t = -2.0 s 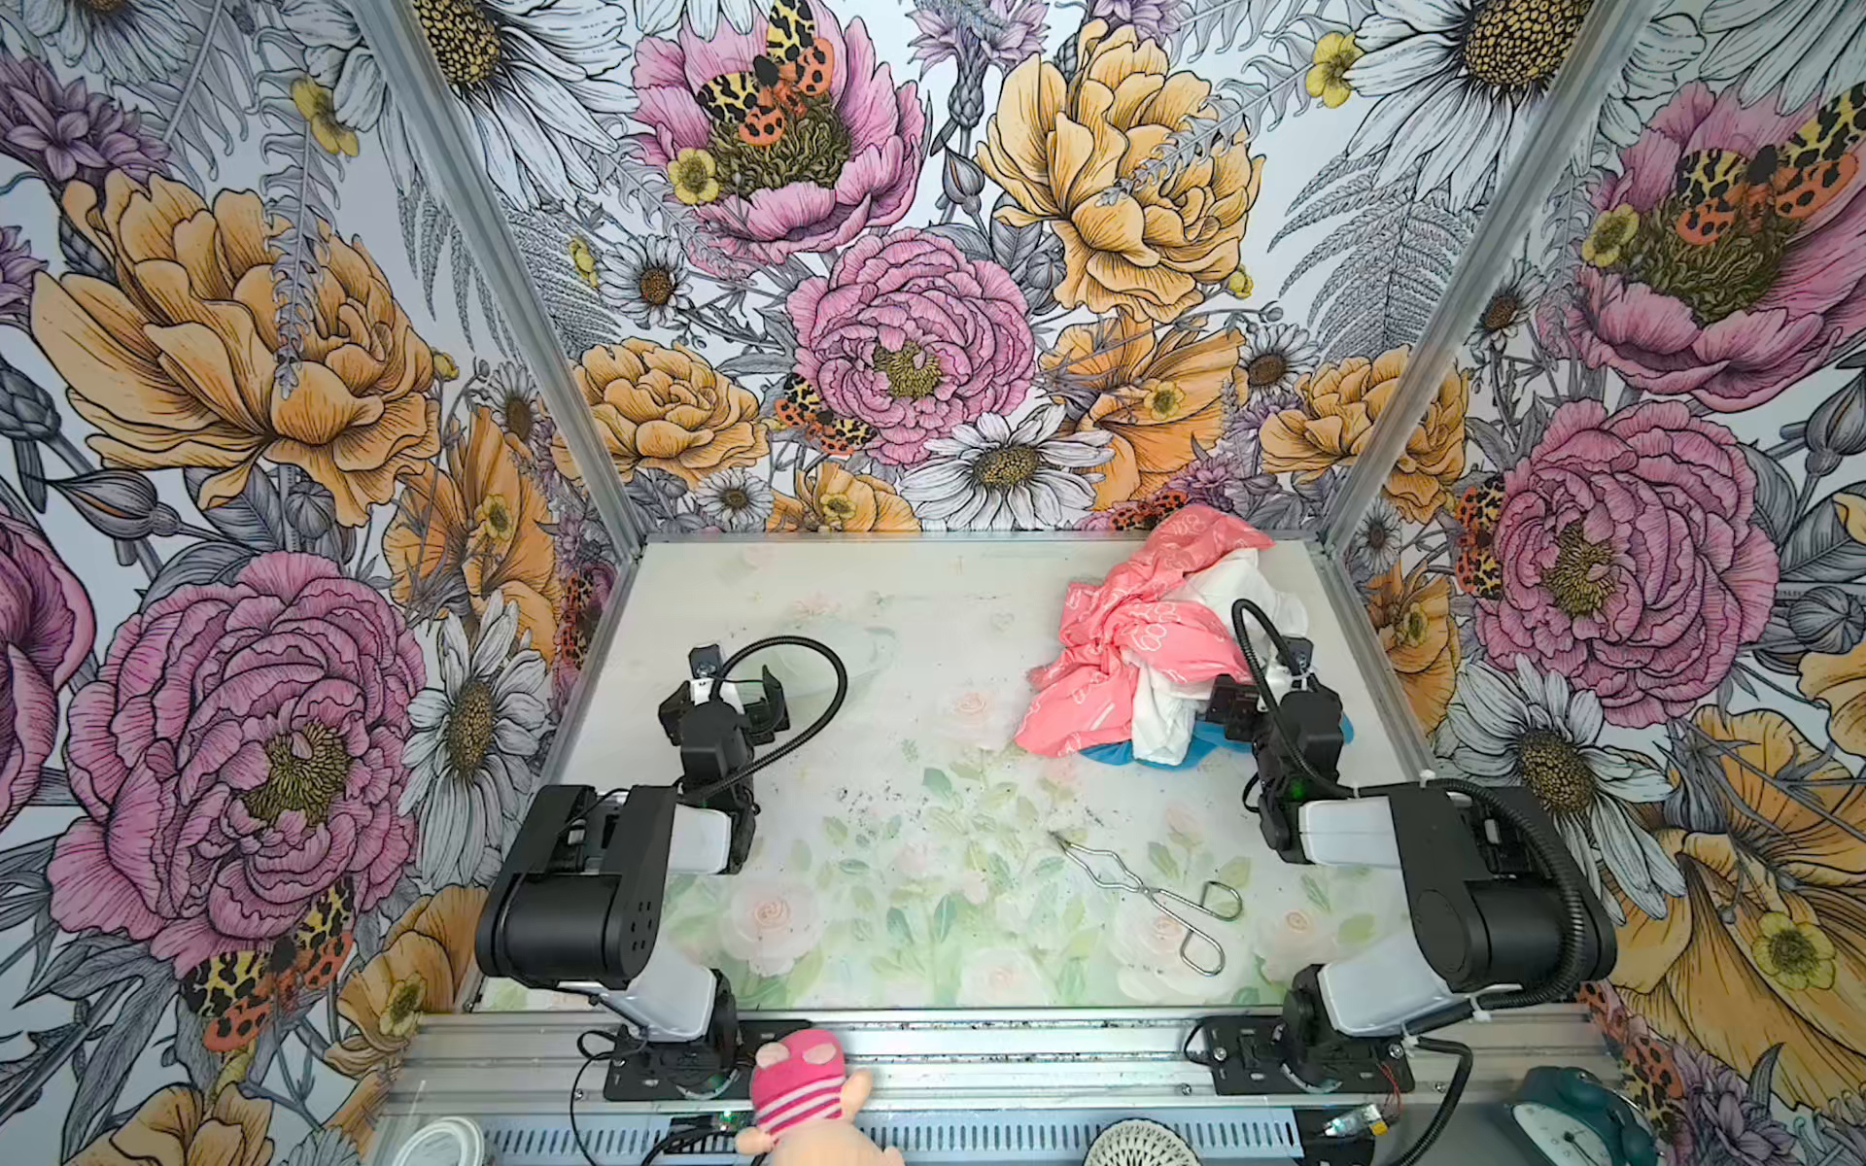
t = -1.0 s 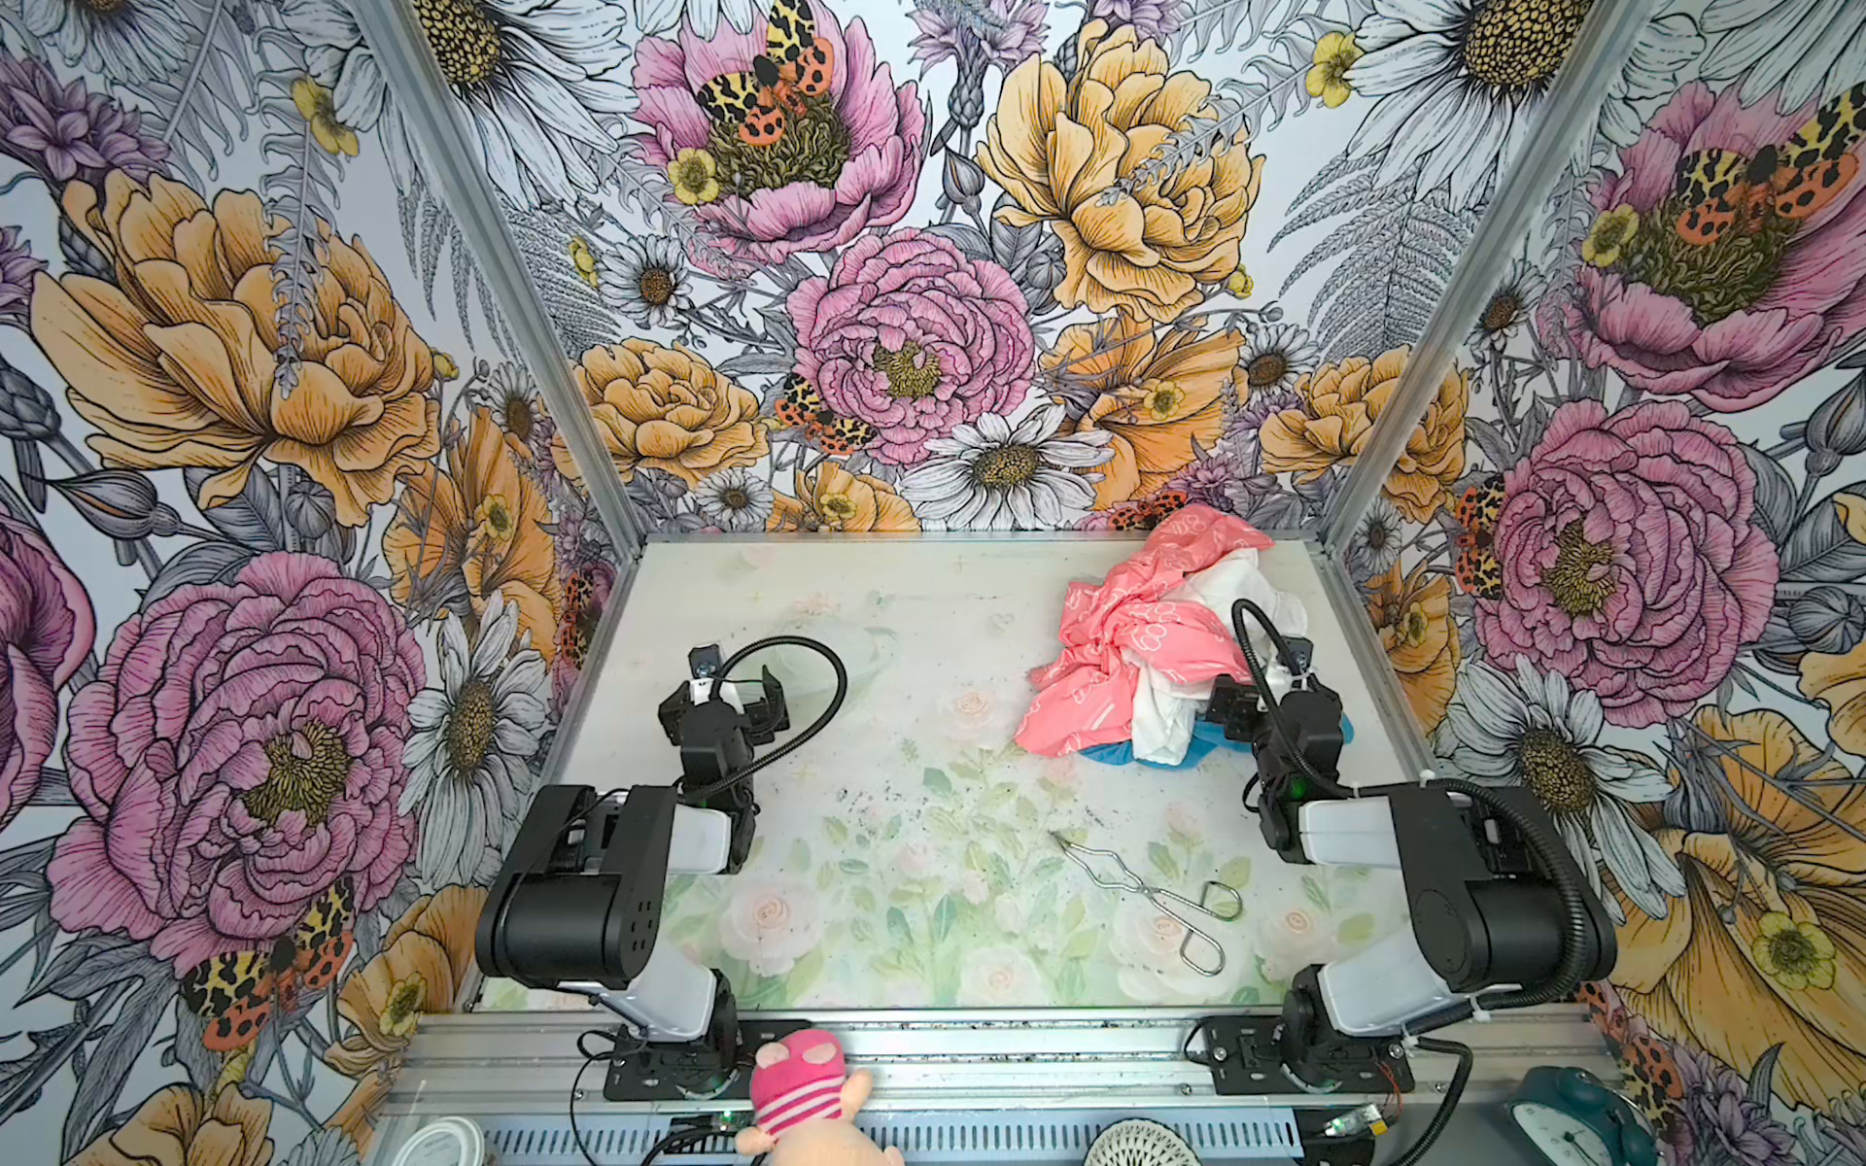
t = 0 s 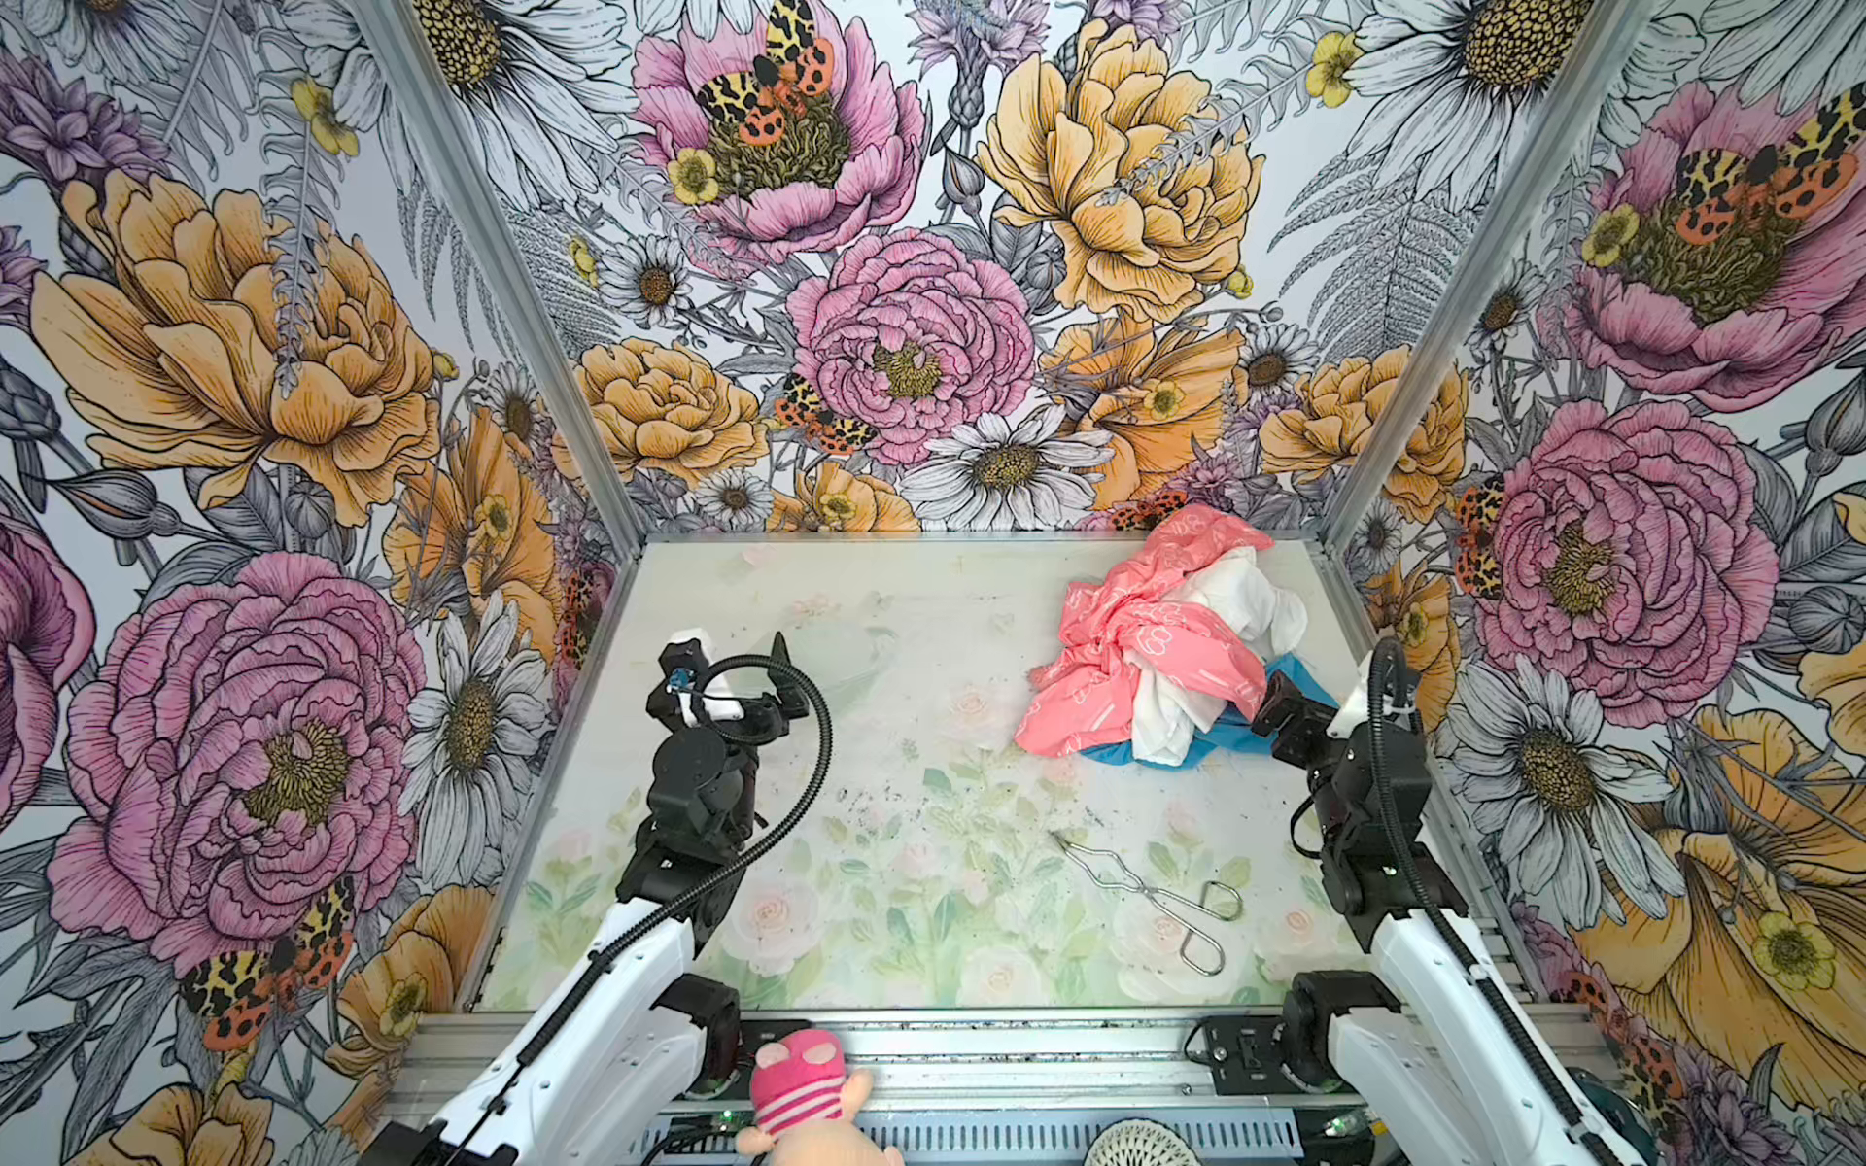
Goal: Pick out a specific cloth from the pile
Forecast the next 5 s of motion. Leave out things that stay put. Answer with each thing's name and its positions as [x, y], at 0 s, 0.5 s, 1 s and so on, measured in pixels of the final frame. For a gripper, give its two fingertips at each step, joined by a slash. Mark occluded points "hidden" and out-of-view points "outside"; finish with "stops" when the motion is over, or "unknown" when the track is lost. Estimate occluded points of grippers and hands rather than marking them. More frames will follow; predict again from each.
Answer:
blue cloth: [1216, 714] [1216, 714] [1216, 714] [1216, 714] [1216, 714] [1216, 714] [1216, 713] [1213, 700] [1204, 659] [1193, 636] [1189, 601]
pink patterned cloth: [1140, 635] [1140, 635] [1140, 635] [1140, 635] [1140, 635] [1140, 635] [1140, 635] [1143, 627] [1137, 601] [1131, 592] [1122, 599]
white cloth: [1213, 647] [1213, 647] [1213, 647] [1213, 647] [1213, 647] [1213, 647] [1213, 646] [1216, 633] [1213, 589] [1207, 574] [1193, 586]
left gripper: [673, 650]/[778, 633] [729, 630]/[834, 641] [764, 657]/[861, 674] [796, 683]/[886, 706] stops
right gripper: [1251, 720]/[1280, 673] [1263, 743]/[1283, 705] [1235, 748]/[1265, 716] [1210, 752]/[1247, 725] [1207, 748]/[1238, 721] [1207, 745]/[1235, 717] [1213, 731]/[1225, 720] [1216, 679]/[1227, 671] [1213, 595]/[1224, 586] [1201, 560]/[1213, 551] [1208, 513]/[1219, 505]

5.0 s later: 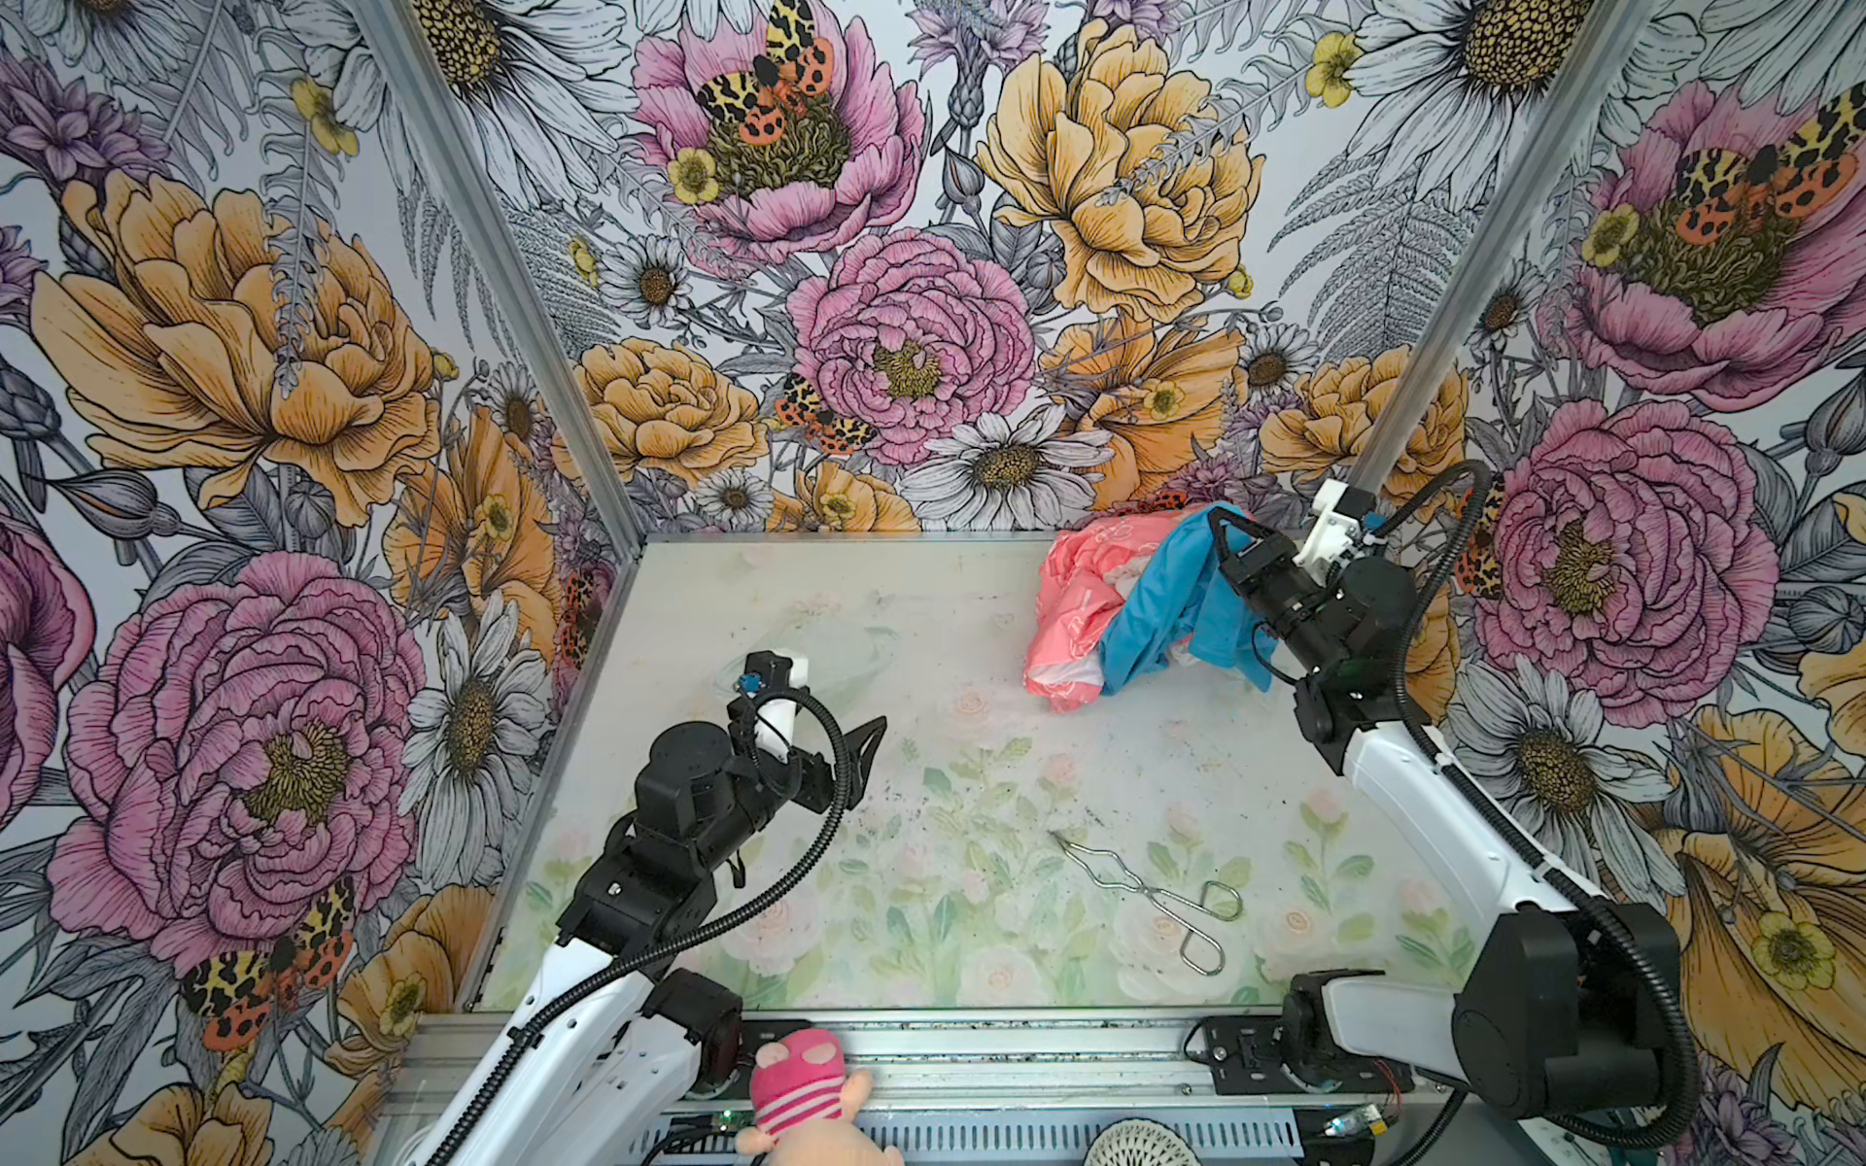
blue cloth: [1190, 600] [1187, 615] [1161, 583] [1092, 576] [997, 574] [919, 579] [825, 585] [812, 644] [807, 665] [802, 672] [782, 685]
left gripper: [802, 694]/[886, 717] [802, 694]/[886, 717] [802, 694]/[886, 717] [799, 694]/[884, 717] [794, 694]/[881, 715] [788, 694]/[876, 714] [780, 694]/[870, 712] [776, 694]/[867, 711] [772, 694]/[862, 711] stops
right gripper: [1207, 516]/[1219, 507] [1219, 475]/[1230, 466] [1201, 432]/[1213, 423] [1116, 414]/[1126, 406] [1011, 418]/[1020, 407] [907, 434]/[913, 424] [805, 447]/[811, 438] [805, 570]/[811, 559] [834, 666]/[837, 654] [829, 696]/[834, 684] [794, 708]/[799, 692]

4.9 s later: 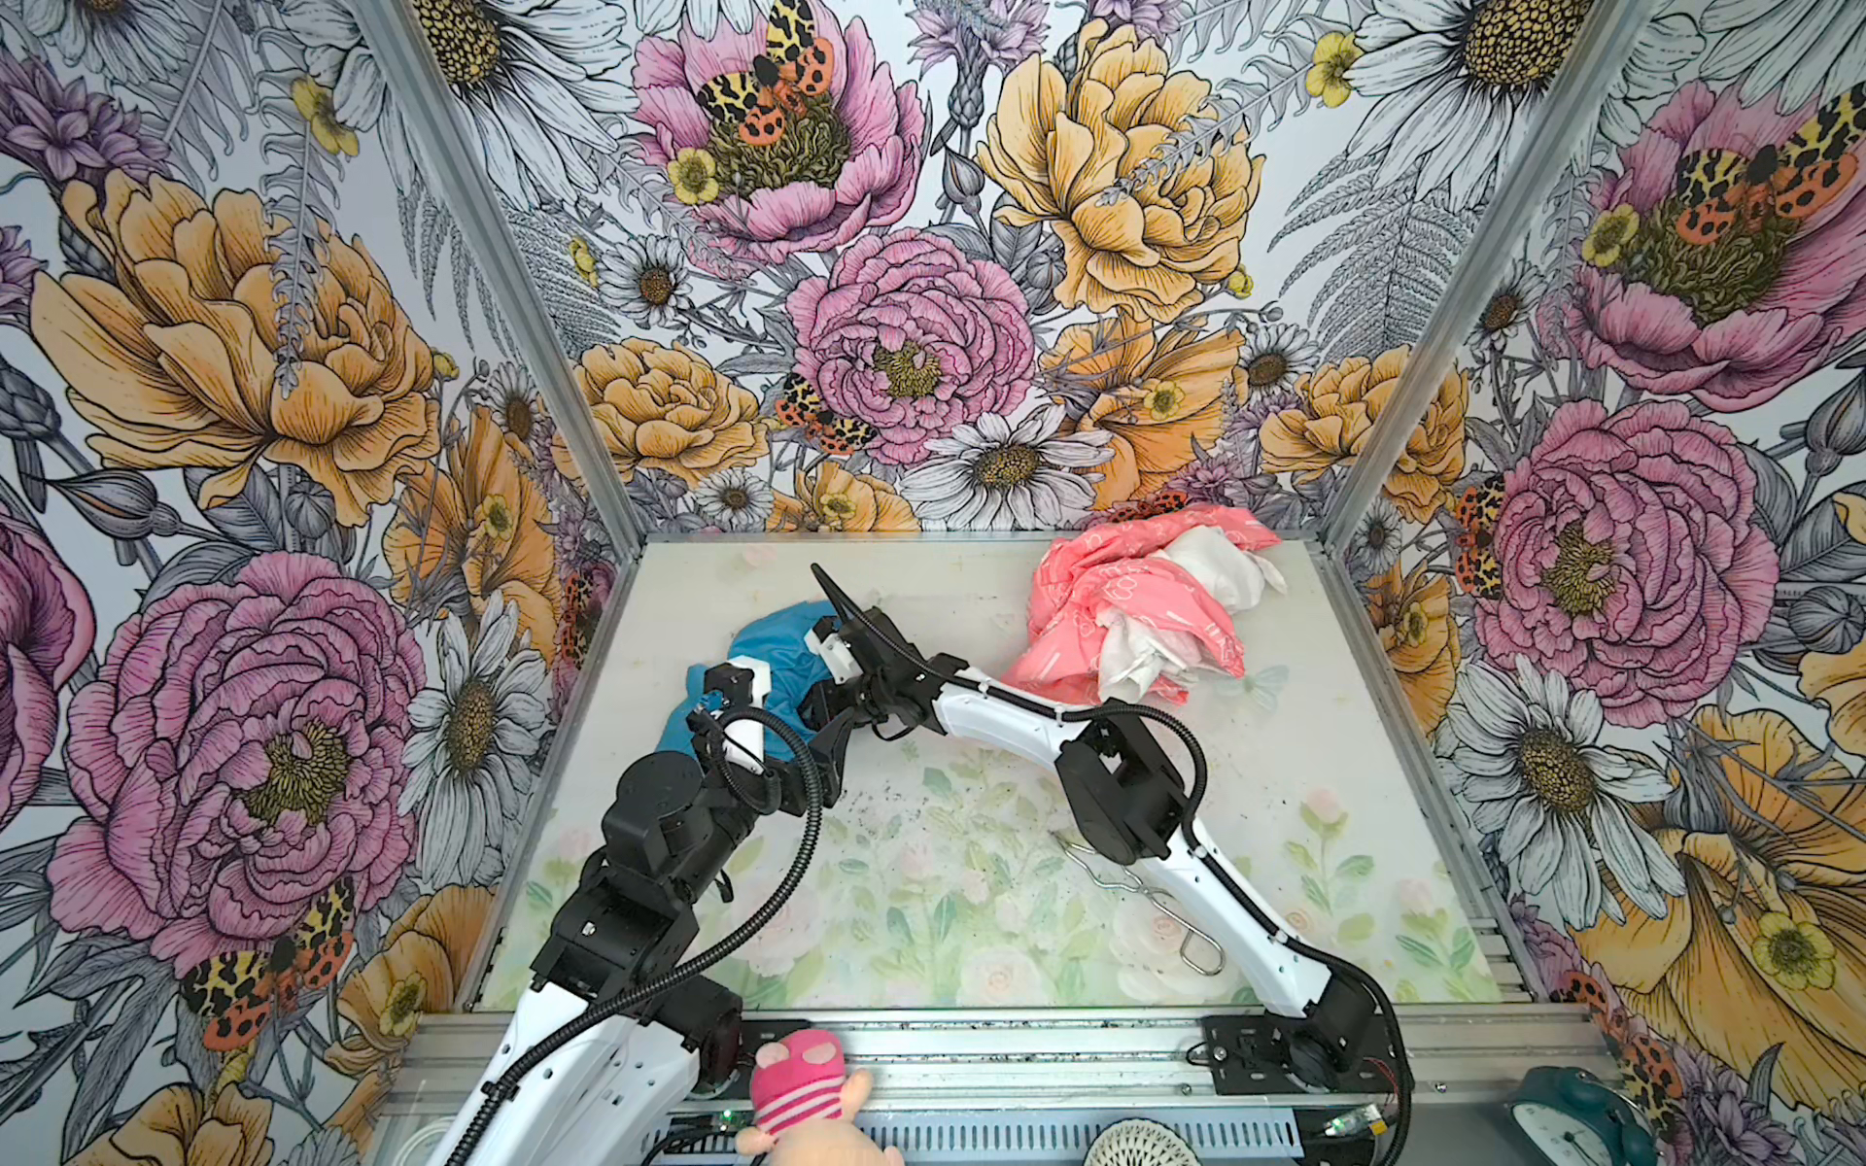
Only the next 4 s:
left gripper: [761, 697]/[851, 711] [756, 694]/[846, 706] [751, 694]/[841, 705] [724, 684]/[819, 689] [692, 688]/[792, 679] [657, 693]/[757, 676] [655, 701]/[747, 686] [670, 693]/[758, 679] [676, 682]/[763, 667]
right gripper: [796, 714]/[799, 700] [779, 670]/[801, 641] [778, 650]/[809, 620] [869, 584]/[916, 564] [1057, 572]/[1123, 568] [1221, 635]/[1289, 652] [1241, 677]/[1306, 690] [1223, 677]/[1292, 687] [1216, 672]/[1286, 680]

